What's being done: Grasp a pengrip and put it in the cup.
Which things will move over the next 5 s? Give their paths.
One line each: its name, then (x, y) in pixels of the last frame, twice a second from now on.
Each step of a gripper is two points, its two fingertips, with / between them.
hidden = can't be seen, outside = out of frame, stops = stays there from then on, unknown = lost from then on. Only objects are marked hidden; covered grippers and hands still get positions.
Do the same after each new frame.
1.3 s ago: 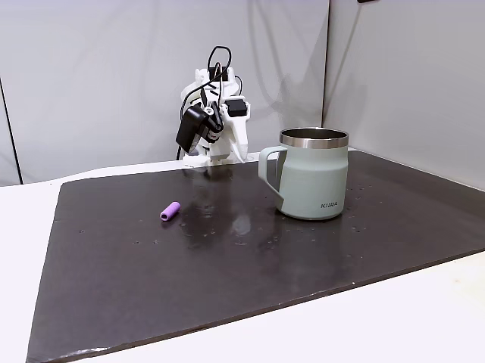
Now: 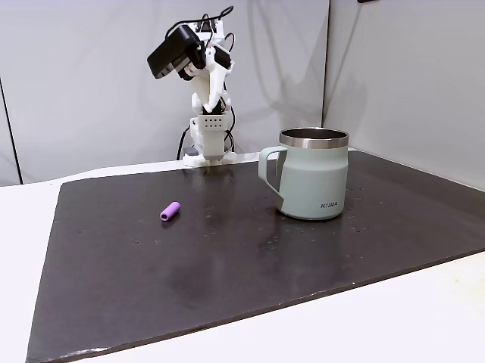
purple pen grip: (170, 211) (170, 211) (170, 211) (170, 211) (170, 211) (168, 211) (162, 211) (180, 176) (230, 107) (267, 101) (303, 94)
white robot gripper: (207, 110)/(210, 111) (184, 110)/(194, 109) (165, 117)/(182, 114) (159, 149)/(181, 149) (154, 181)/(181, 183) (154, 206)/(178, 209) (157, 213)/(170, 215) (176, 178)/(185, 178) (226, 109)/(234, 109) (262, 104)/(270, 102) (299, 99)/(306, 96)

